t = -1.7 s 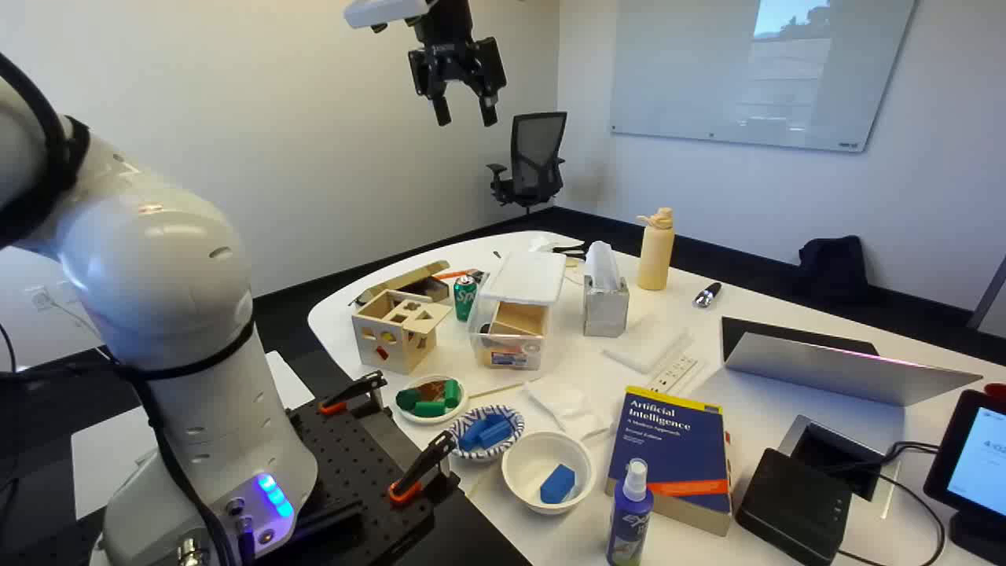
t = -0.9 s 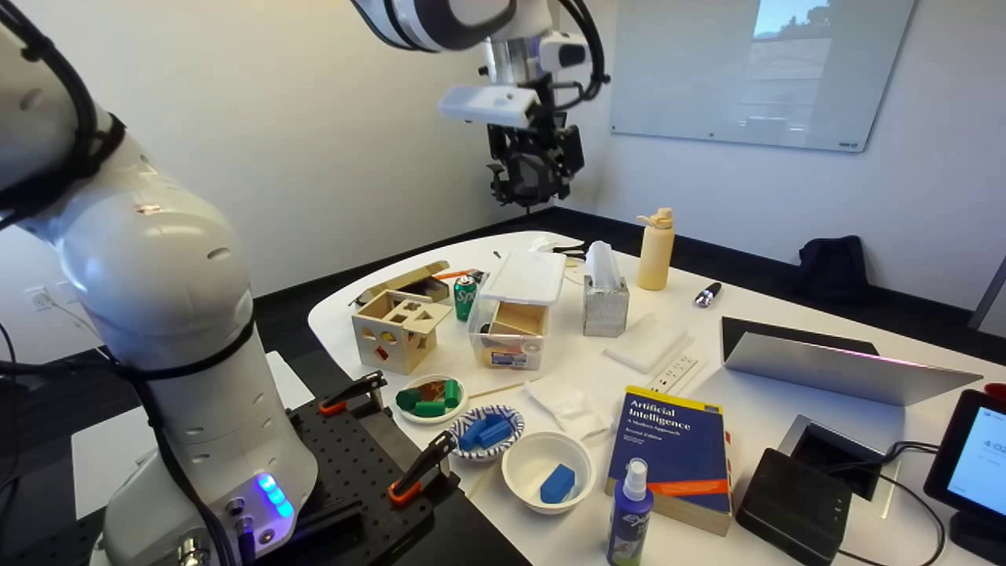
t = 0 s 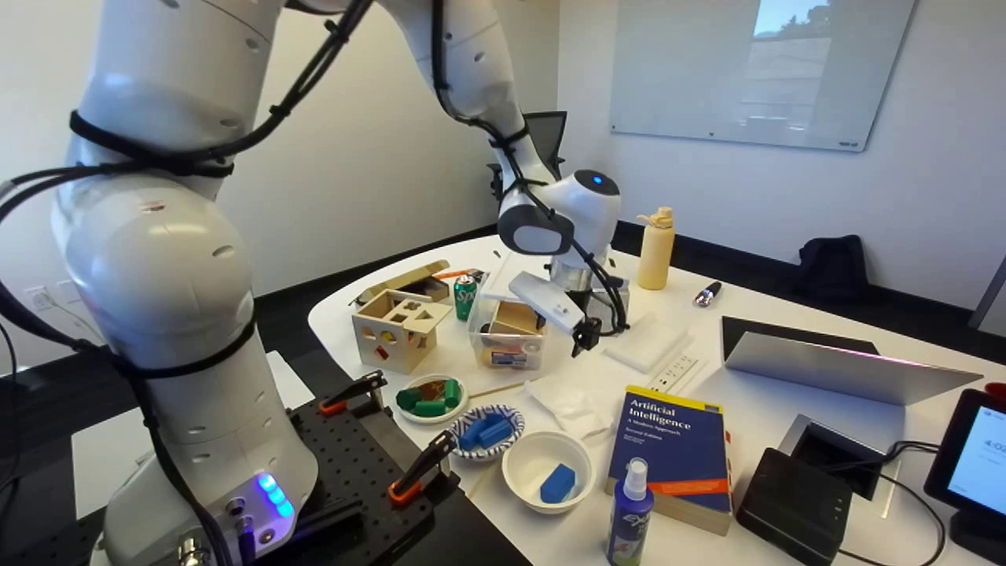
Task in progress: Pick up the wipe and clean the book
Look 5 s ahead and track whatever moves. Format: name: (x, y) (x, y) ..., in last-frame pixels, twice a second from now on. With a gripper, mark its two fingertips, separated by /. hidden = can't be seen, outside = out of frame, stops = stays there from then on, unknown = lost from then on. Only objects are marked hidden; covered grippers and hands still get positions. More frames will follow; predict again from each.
white wipe: (567, 404) (567, 404) (567, 404) (569, 403) (580, 398) (617, 404) (653, 409) (674, 412) (665, 410) (656, 409) (658, 419)
gripper: (575, 353)/(542, 329) (587, 401)/(555, 375) (585, 418)/(559, 394) (579, 416)/(570, 408) (582, 402)/(581, 401) (630, 379)/(629, 378) (663, 408)/(662, 407) (690, 418)/(689, 417) (679, 414)/(678, 413) (656, 400)/(655, 399) (648, 419)/(648, 418)

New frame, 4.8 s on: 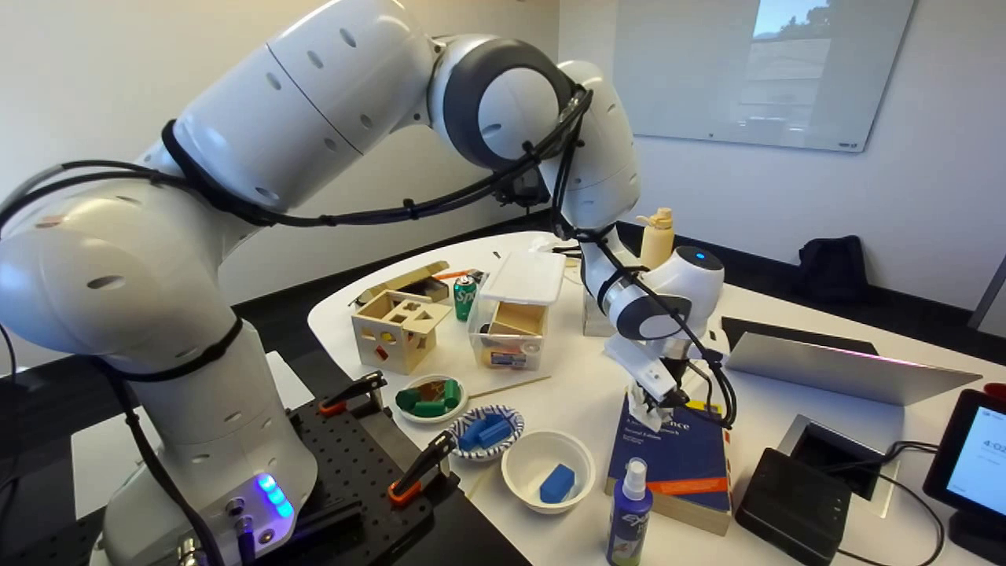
white wipe: (651, 409) (668, 433) (682, 454) (678, 452) (653, 443) (659, 455) (664, 467) (655, 470) (638, 467) (664, 473) (691, 460)
gripper: (650, 409)/(649, 408) (658, 433)/(658, 432) (688, 458)/(687, 457) (680, 447)/(679, 446) (653, 443)/(652, 442) (662, 479)/(661, 478) (693, 494)/(692, 493) (653, 463)/(652, 462) (631, 473)/(631, 472) (672, 478)/(672, 477) (710, 454)/(709, 453)

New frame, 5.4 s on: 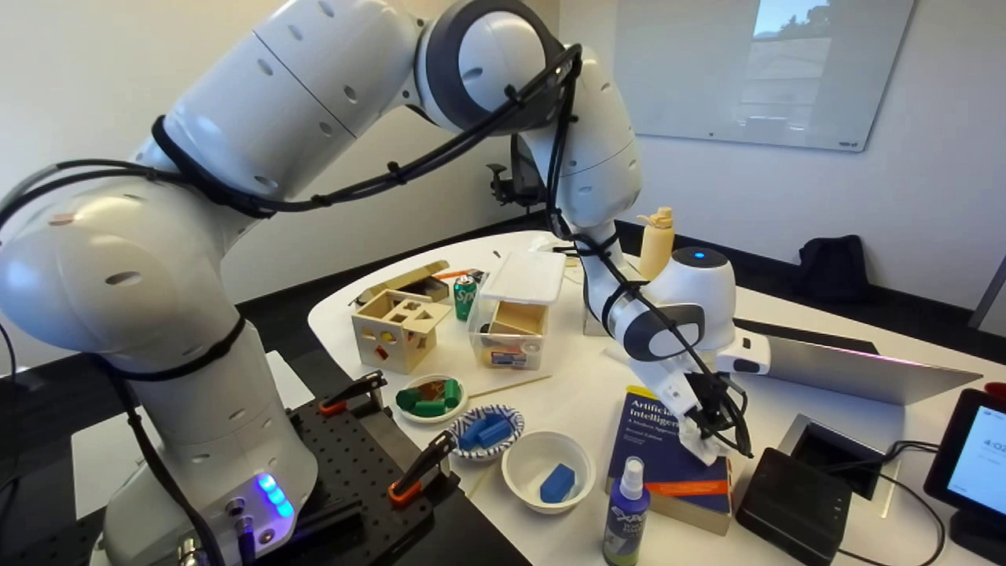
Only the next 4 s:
white wipe: (703, 437) (681, 412) (658, 416) (652, 436) (637, 441) (597, 391) (581, 377) (578, 382) (575, 387)
gripper: (707, 435)/(706, 434) (685, 406)/(684, 405) (658, 415)/(657, 414) (654, 435)/(653, 434) (642, 440)/(641, 439) (598, 376)/(597, 376) (573, 389)/(572, 388) (582, 397)/(571, 387) (587, 386)/(559, 363)

